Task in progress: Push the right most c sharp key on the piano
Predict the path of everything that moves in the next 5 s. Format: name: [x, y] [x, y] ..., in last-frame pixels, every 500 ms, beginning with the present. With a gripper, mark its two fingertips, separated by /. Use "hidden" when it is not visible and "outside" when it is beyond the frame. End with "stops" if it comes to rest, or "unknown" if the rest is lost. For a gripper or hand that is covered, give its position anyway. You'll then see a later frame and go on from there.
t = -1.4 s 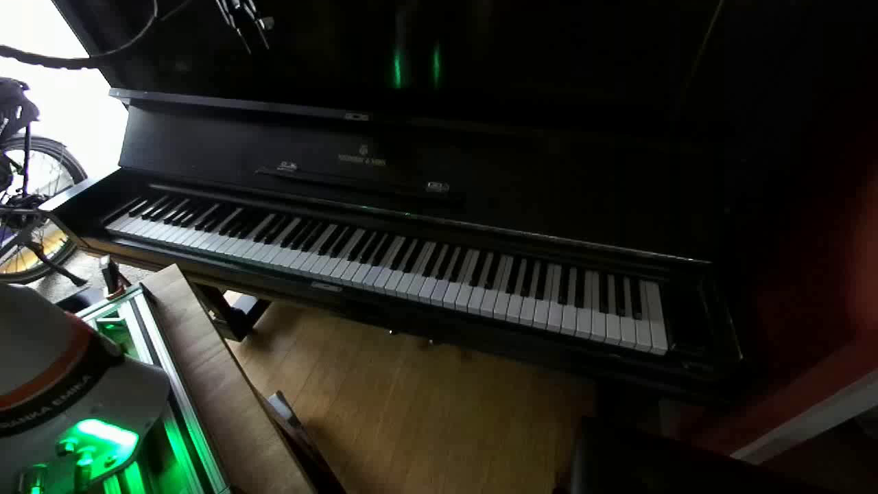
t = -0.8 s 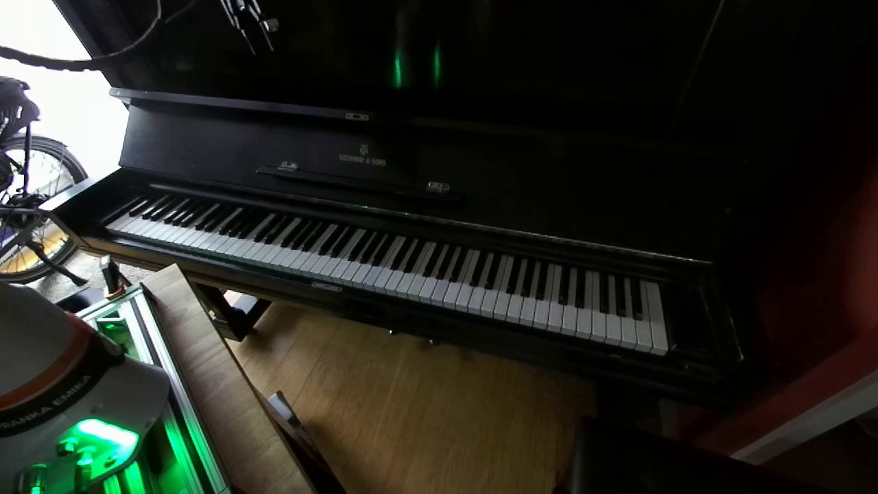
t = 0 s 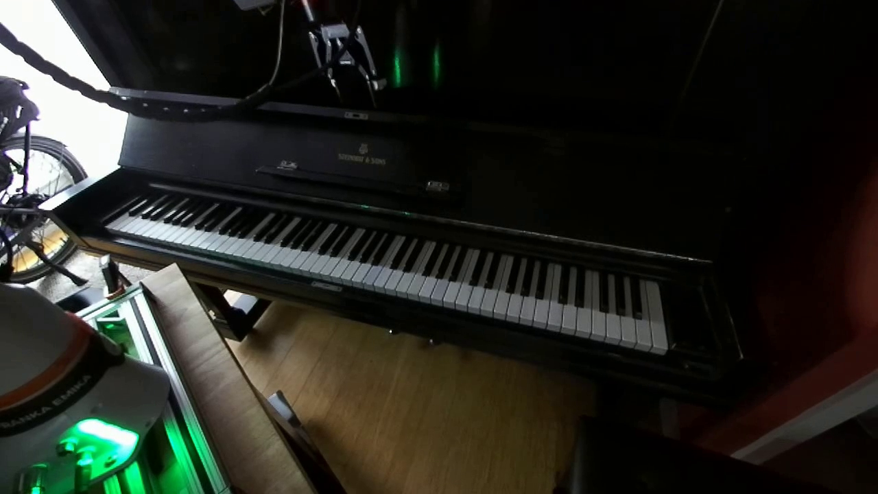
gripper: [383, 106]/[351, 104] [402, 140]/[367, 133] [402, 140]/[366, 133] [412, 142]/[376, 138] [470, 194]/[428, 187] [505, 258]/[459, 245] [510, 261]/[465, 247] [521, 269]/[476, 253] [524, 284]/[500, 273] [523, 282]/[522, 282] [537, 285]/[537, 285]

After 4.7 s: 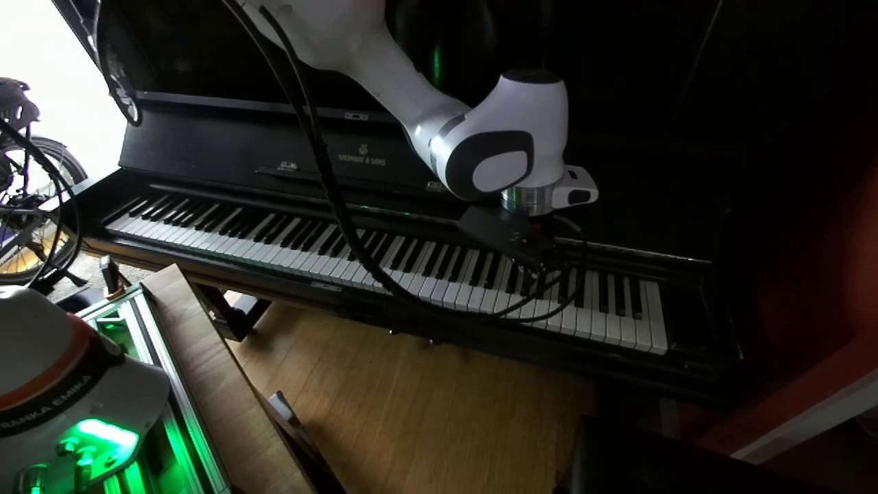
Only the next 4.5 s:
gripper: [530, 283]/[530, 283] [539, 286]/[539, 286] [541, 288]/[540, 288] [540, 291]/[540, 291] [541, 291]/[540, 291] [546, 285]/[546, 285] [560, 279]/[539, 266] [568, 262]/[525, 242] [564, 240]/[515, 223] [545, 230]/[492, 213]

